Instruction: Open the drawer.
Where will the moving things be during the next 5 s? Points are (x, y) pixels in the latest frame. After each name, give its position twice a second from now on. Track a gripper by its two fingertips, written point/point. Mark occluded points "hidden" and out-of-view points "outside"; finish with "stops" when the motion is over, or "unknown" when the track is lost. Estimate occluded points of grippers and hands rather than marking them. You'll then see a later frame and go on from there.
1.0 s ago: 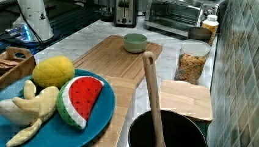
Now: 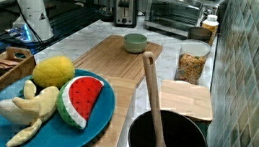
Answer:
black robot gripper: outside outside (105, 25)/(111, 19) (104, 37)/(110, 30) (97, 49)/(104, 40) (89, 60)/(98, 50) (79, 68)/(90, 58) (70, 74)/(84, 64) (72, 77)/(87, 68) (74, 80)/(90, 72) (77, 80)/(94, 73)

